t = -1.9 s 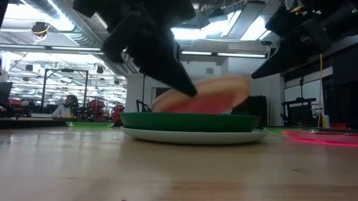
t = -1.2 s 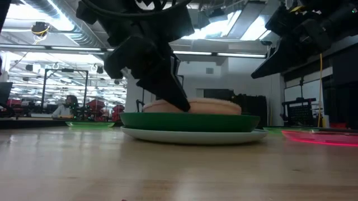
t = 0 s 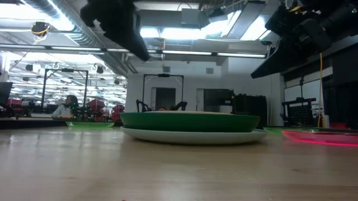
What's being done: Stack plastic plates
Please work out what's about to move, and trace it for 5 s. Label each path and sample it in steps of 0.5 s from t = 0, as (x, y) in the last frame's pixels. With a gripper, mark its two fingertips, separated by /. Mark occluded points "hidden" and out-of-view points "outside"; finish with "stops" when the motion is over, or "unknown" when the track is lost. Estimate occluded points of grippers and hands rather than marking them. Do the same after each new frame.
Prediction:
translucent green plate: (90, 124) (90, 124) (90, 124) (90, 124) (90, 124) (89, 124) (88, 124) (86, 124) (88, 124) (100, 122) (118, 113)
robot's left gripper: (149, 59)/(147, 60) (141, 73)/(140, 74) (117, 106)/(116, 108) (102, 112)/(101, 114) (92, 114)/(93, 116) (92, 119)/(92, 121) (89, 124)/(89, 127) (89, 125)/(89, 127) (91, 126)/(91, 126) (97, 123)/(97, 123) (114, 113)/(114, 113)

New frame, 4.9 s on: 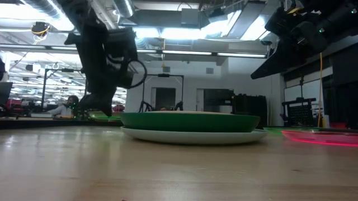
translucent green plate: (114, 116) (138, 102) (162, 80) (178, 78) (189, 98) (189, 113) hidden hidden hidden hidden hidden
robot's left gripper: (110, 116)/(110, 116) (130, 99)/(129, 99) (149, 77)/(149, 77) (164, 64)/(164, 64) (174, 97)/(174, 98) (174, 107)/(172, 109) (177, 72)/(175, 73) (178, 71)/(179, 73) (172, 85)/(175, 85) (164, 91)/(168, 90) (159, 104)/(163, 102)

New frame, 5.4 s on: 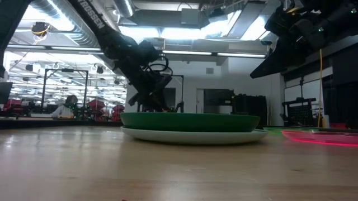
robot's left gripper: (163, 111)/(166, 109) (165, 111)/(168, 109) (163, 118)/(169, 113) (165, 115)/(172, 111) (170, 126)/(178, 123) (170, 126)/(177, 123) (172, 125)/(174, 125) (172, 125)/(172, 125) (174, 114)/(174, 114) (179, 87)/(179, 87) (167, 91)/(167, 91)

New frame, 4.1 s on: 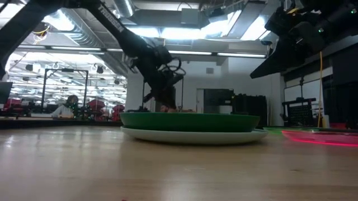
translucent orange plate: (178, 113) hidden hidden hidden hidden hidden hidden (170, 107) (175, 92) (183, 75) (187, 83)
robot's left gripper: (175, 108)/(175, 108) (179, 83)/(179, 83) (163, 94)/(163, 94) (154, 120)/(158, 119) (153, 124)/(157, 124) (155, 131)/(159, 130) (156, 131)/(156, 131) (157, 115)/(157, 115) (160, 85)/(160, 85) (167, 71)/(167, 71) (171, 74)/(171, 74)

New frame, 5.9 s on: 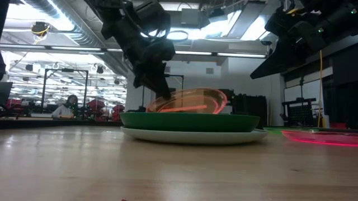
translucent green plate: (291, 131) (291, 131) (291, 131) (291, 131) (289, 131) (284, 131) (278, 131) (271, 129) (263, 124) (254, 120) (241, 112)
robot's left gripper: (169, 98)/(169, 98) (168, 102)/(169, 102) (168, 89)/(170, 87) (188, 35)/(189, 30) (201, 52)/(202, 48) stops
robot's right gripper: (255, 70)/(253, 72) (255, 70)/(253, 72) (255, 70)/(253, 72) (260, 72)/(259, 73) (262, 99)/(263, 98) (269, 118)/(271, 116) (266, 124)/(270, 122) (270, 132)/(273, 128) (274, 131)/(274, 131) (263, 124)/(263, 124) (246, 106)/(246, 106)

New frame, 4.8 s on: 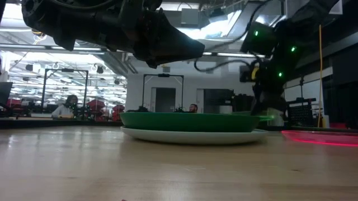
translucent green plate: (249, 117) (230, 106) (212, 99) (199, 103) (190, 108) hidden hidden hidden hidden hidden hidden
translucent pink plate: (329, 138) (329, 138) (329, 138) (329, 138) (329, 138) (329, 138) (329, 138) (329, 138) (329, 138) (325, 138) (320, 138)
robot's right gripper: (253, 113)/(253, 113) (240, 100)/(240, 100) (236, 87)/(236, 87) (229, 94)/(229, 94) (219, 102)/(219, 102) (220, 107)/(217, 105) (242, 70)/(230, 69) (304, 93)/(292, 95) (310, 112)/(305, 113) (311, 141)/(306, 138) (298, 131)/(293, 129)

